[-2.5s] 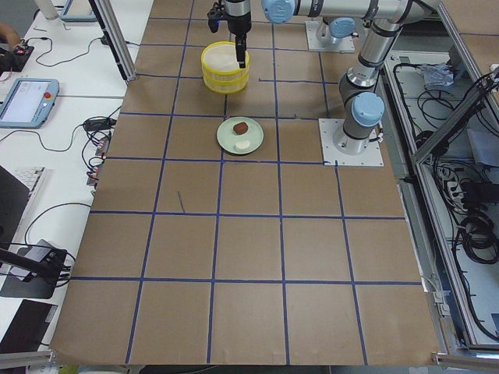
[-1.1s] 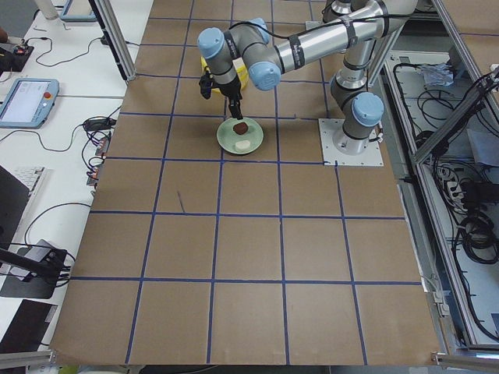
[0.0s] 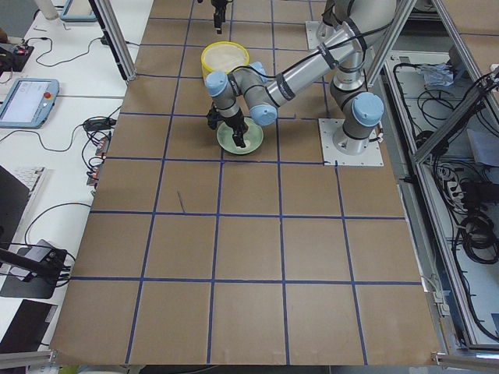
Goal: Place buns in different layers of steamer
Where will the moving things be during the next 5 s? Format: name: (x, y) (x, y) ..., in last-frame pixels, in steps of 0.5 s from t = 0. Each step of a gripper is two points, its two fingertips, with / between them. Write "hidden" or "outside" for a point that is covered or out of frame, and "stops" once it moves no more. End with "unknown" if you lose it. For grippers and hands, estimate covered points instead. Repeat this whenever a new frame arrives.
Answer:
white bun: (242, 145) (242, 145) (242, 145) (238, 138) (234, 123) (233, 102) (232, 80) (220, 71) (214, 69) stops
yellow steamer layer: (225, 61) (225, 61) (225, 61) (225, 61) (226, 55) (226, 41) (227, 27) (228, 22) (229, 22) (228, 28) (225, 37)
right gripper: (242, 148)/(240, 141) (244, 149)/(242, 142) (244, 146)/(241, 141) (240, 138)/(238, 133) (237, 123)/(235, 118) (236, 100)/(234, 96) (234, 78)/(233, 73) (231, 68)/(233, 63) (225, 72)/(228, 66) (226, 93)/(227, 87) (234, 126)/(234, 120)
left gripper: (219, 34)/(219, 29) (221, 45)/(221, 40) (223, 50)/(223, 44) (225, 50)/(225, 44) (225, 49)/(225, 44) outside outside outside outside outside (225, 26)/(225, 21)

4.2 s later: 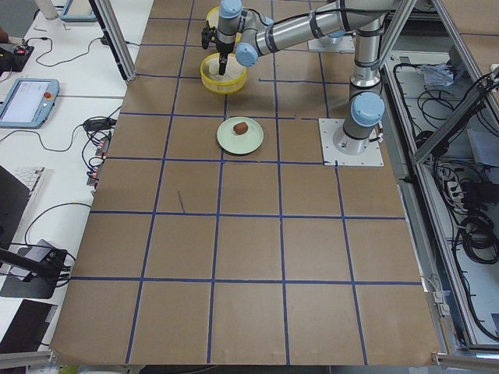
brown bun: (241, 128) (241, 128) (240, 128) (238, 129) (236, 129) (229, 114) (221, 92) (220, 73) (221, 61) (223, 52) (225, 44)
yellow steamer layer: (229, 23) (226, 32) (224, 41) (224, 48) (223, 55) (223, 59) stops
right gripper: (221, 76)/(224, 70) (230, 109)/(230, 103) (235, 130)/(235, 124) (235, 131)/(235, 125) (236, 131)/(235, 126) (230, 116)/(229, 111) (222, 93)/(222, 88) (222, 75)/(222, 69) (223, 63)/(223, 58) (225, 56)/(224, 50) (226, 48)/(225, 42)
left gripper: outside outside (225, 28)/(225, 24) (226, 35)/(226, 31) (226, 43)/(226, 38) (226, 46)/(226, 42) (225, 47)/(225, 42) (224, 46)/(224, 40) outside outside outside

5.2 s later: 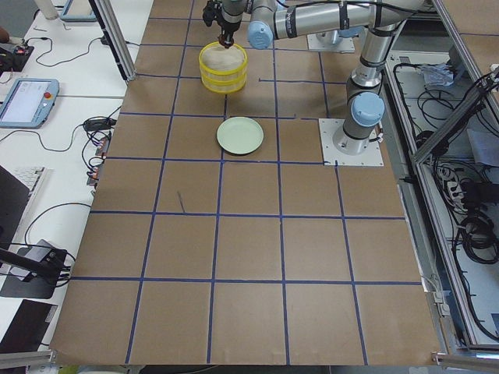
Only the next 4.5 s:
brown bun: (225, 41) (224, 39) (223, 38) (221, 37) (220, 37) (228, 48) (238, 62) stops
right gripper: (227, 45)/(225, 39) (224, 45)/(225, 39) (222, 45)/(224, 38) (220, 46)/(222, 39) (218, 47)/(220, 40) (217, 49)/(220, 42) (217, 50)/(219, 44) (216, 49)/(218, 43) (222, 52)/(223, 46) (229, 56)/(230, 51)

